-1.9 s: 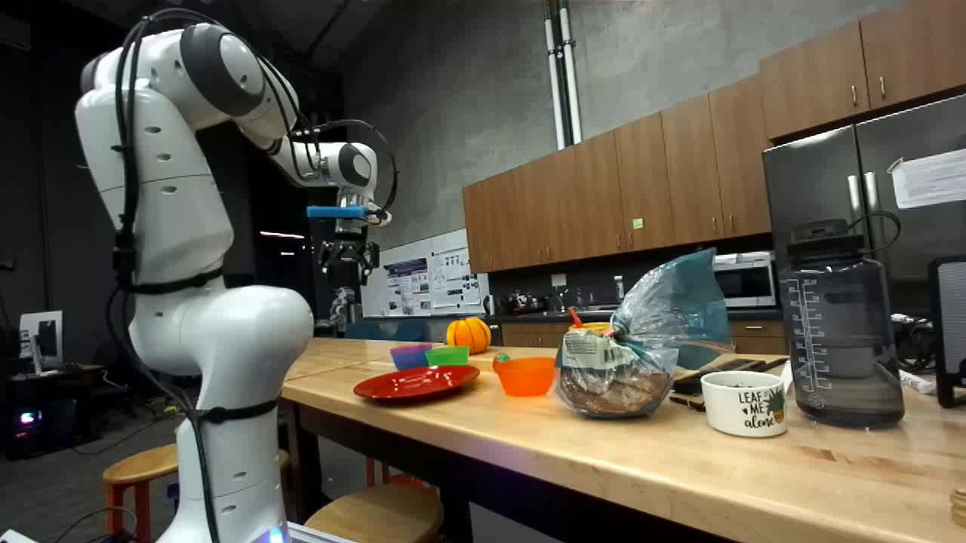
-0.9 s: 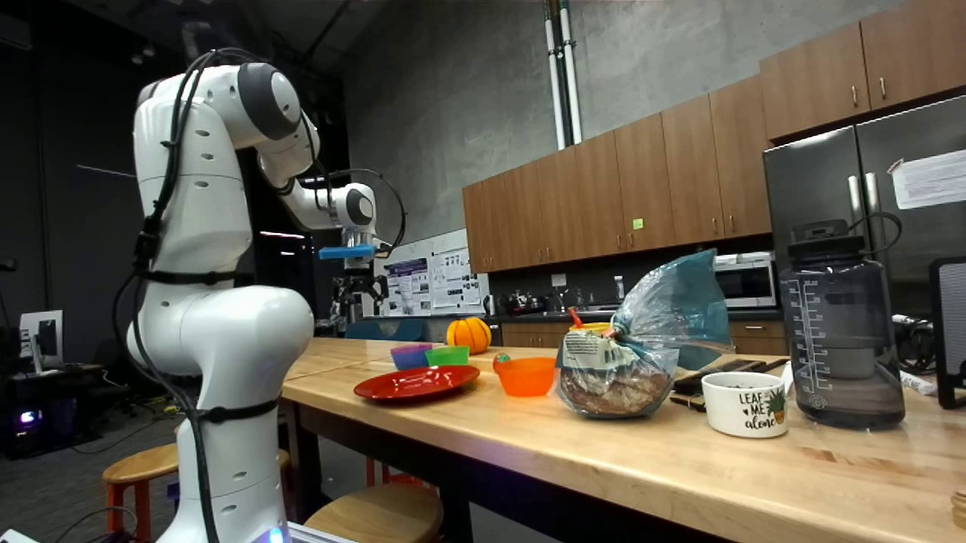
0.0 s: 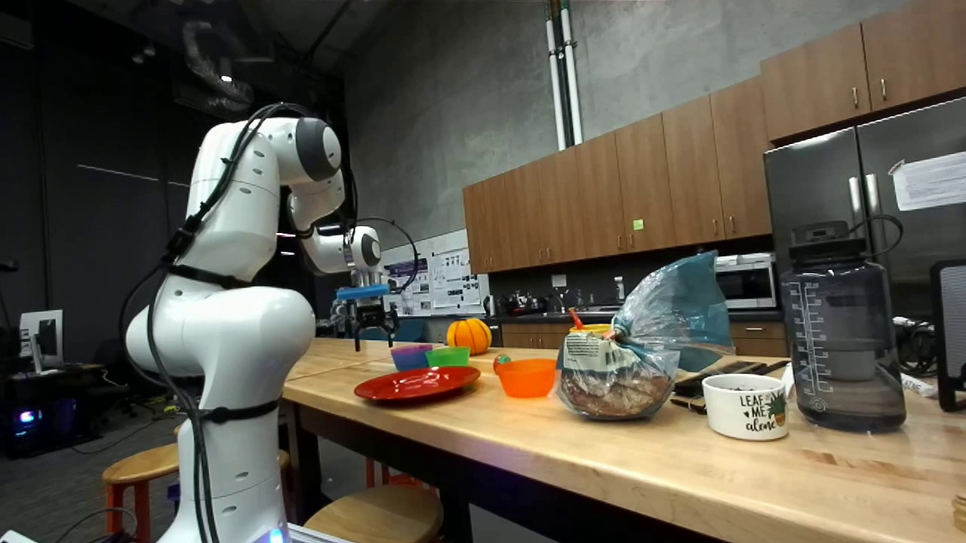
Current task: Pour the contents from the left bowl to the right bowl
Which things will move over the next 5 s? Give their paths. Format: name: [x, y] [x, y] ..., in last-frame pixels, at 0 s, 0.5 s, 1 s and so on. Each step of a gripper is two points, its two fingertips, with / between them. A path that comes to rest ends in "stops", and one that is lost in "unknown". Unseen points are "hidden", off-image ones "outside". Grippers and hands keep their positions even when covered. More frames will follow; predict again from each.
purple bowl: [412, 357] [412, 357] [413, 357] [417, 352] [420, 344] [422, 335] [424, 329] [426, 331] stops
gripper: [390, 346]/[360, 350] [398, 354]/[373, 358] [394, 357]/[387, 358] [398, 347]/[397, 348] [395, 328]/[393, 328] [402, 318]/[400, 318] [408, 318]/[406, 318] [412, 318]/[410, 317] [418, 316]/[416, 315] stops

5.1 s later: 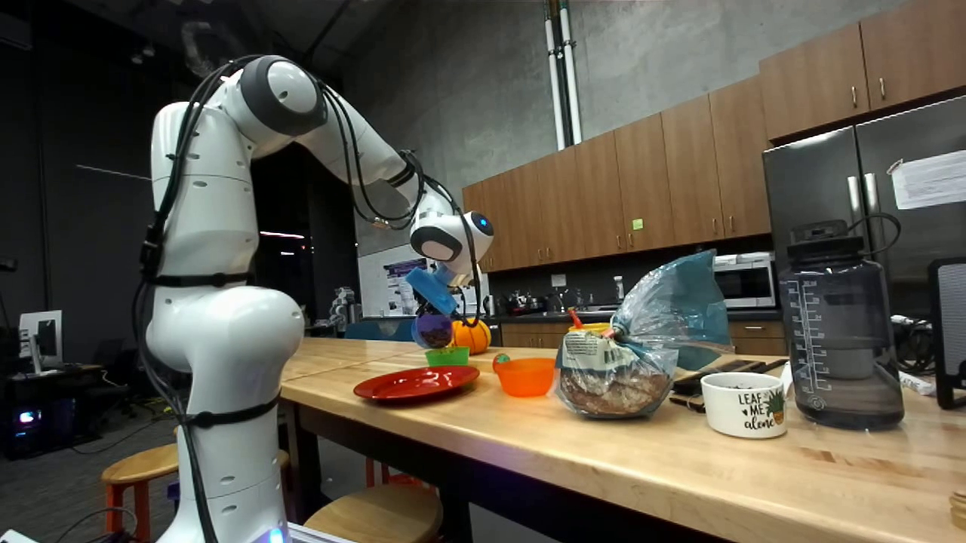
purple bowl: [432, 330] [437, 329] [433, 327] [430, 326] [430, 324] [430, 323] [430, 321] [430, 320] [430, 320] [426, 307] [408, 307]
gripper: [419, 315]/[418, 314] [426, 312]/[424, 310] [421, 310]/[419, 308] [417, 308]/[415, 307] [418, 306]/[417, 305] [419, 305]/[417, 304] [418, 301]/[417, 300] [417, 296]/[416, 294] [417, 292]/[416, 290] [417, 291]/[415, 289] [393, 291]/[391, 290]

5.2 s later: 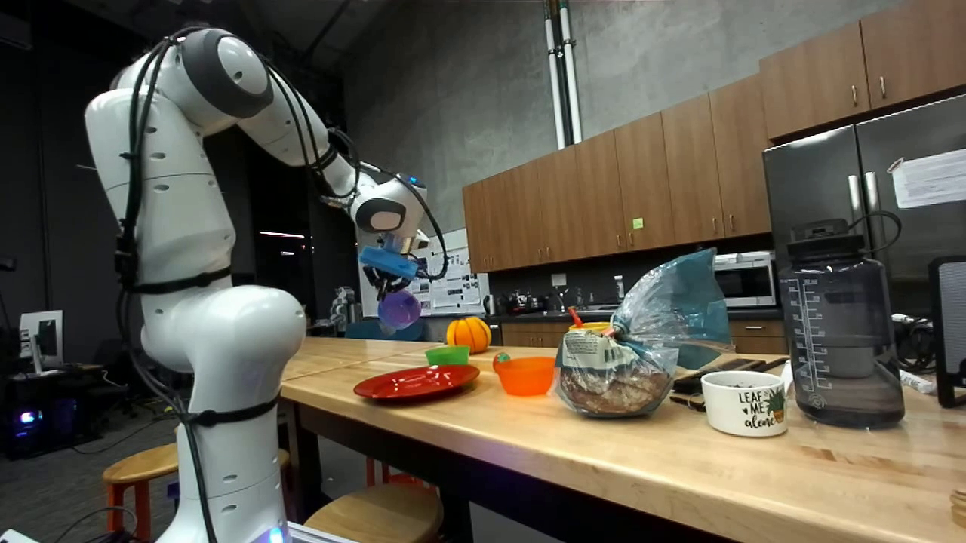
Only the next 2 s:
purple bowl: [398, 311] [401, 326] [400, 345] [401, 352] [401, 359]
gripper: [382, 301]/[380, 300] [385, 323]/[383, 323] [381, 343]/[379, 344] [384, 350]/[381, 351] [392, 344]/[373, 348]

